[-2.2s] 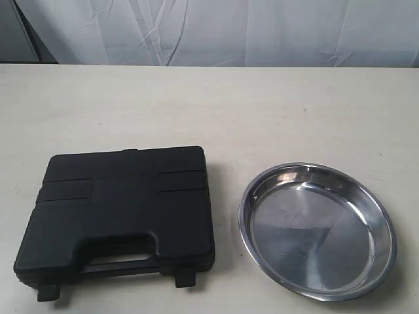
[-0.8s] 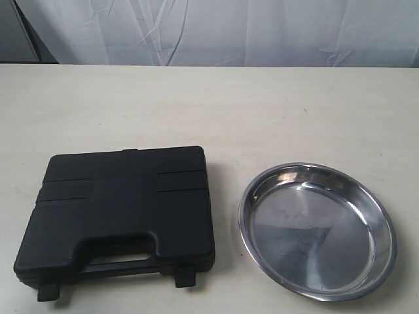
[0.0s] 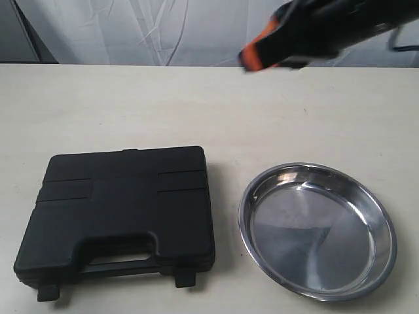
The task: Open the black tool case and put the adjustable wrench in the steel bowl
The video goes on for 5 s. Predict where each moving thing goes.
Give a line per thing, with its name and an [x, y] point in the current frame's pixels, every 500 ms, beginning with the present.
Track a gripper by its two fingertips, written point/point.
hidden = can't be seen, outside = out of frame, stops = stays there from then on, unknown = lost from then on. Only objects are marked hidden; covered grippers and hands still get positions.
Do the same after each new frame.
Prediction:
black tool case: [119, 216] [119, 216] [119, 216] [119, 216] [118, 215] [115, 213] [111, 195] [117, 169] [123, 154] [127, 171] [127, 171]
large yellow and black screwdriver: hidden hidden hidden hidden hidden hidden [182, 203] [183, 198] [185, 193] stops
robot's right gripper: [232, 45]/[232, 45] [119, 247]/[121, 242] [84, 301]/[97, 265] [87, 283]/[93, 264] [95, 278]/[99, 262] [87, 270]/[92, 254] [77, 197]/[80, 182] [94, 84]/[96, 77] [139, 28]/[139, 28] [142, 33]/[142, 33] [135, 102]/[135, 102]

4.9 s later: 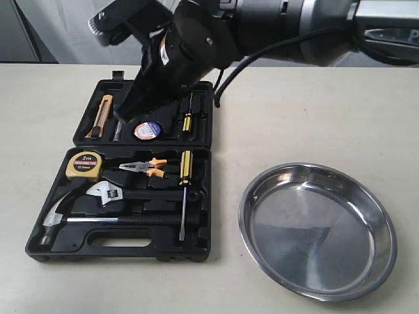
black tool case: [127, 171] [127, 171] [127, 171] [127, 171] [127, 171] [127, 171] [127, 171] [128, 171] [134, 170] [146, 171] [146, 171]
black-handled adjustable wrench: [143, 194] [143, 194] [143, 194] [143, 194] [143, 194] [143, 194] [144, 194] [145, 193] [148, 189] [146, 178] [134, 175]
large yellow and black screwdriver: [185, 193] [185, 193] [185, 193] [185, 193] [185, 193] [185, 193] [185, 193] [186, 193] [190, 190] [196, 183] [192, 184]
robot's right gripper: [135, 84]/[135, 84] [78, 152]/[78, 152] [154, 148]/[154, 148] [126, 171]/[126, 171] [104, 194]/[104, 194] [100, 204]/[115, 178] [111, 208]/[122, 184] [118, 206]/[125, 188] [121, 200]/[126, 186] [115, 183]/[121, 169] [100, 185]/[108, 171]

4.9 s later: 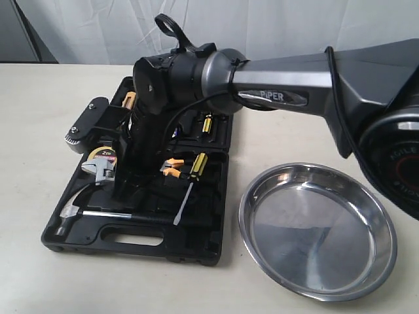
black-handled adjustable wrench: [137, 177] [120, 167] [134, 171] [234, 200] [314, 223] [310, 226] [312, 231] stops
large yellow and black screwdriver: [191, 186] [197, 182] [204, 200] stops
robot's right gripper: [104, 184]/[111, 171] [84, 163]/[94, 150] [75, 157]/[87, 143] [249, 168]/[261, 160] [276, 209]/[288, 202] [276, 208]/[290, 200] [285, 189]/[287, 189] [326, 122]/[327, 122] [414, 92]/[414, 92] outside outside

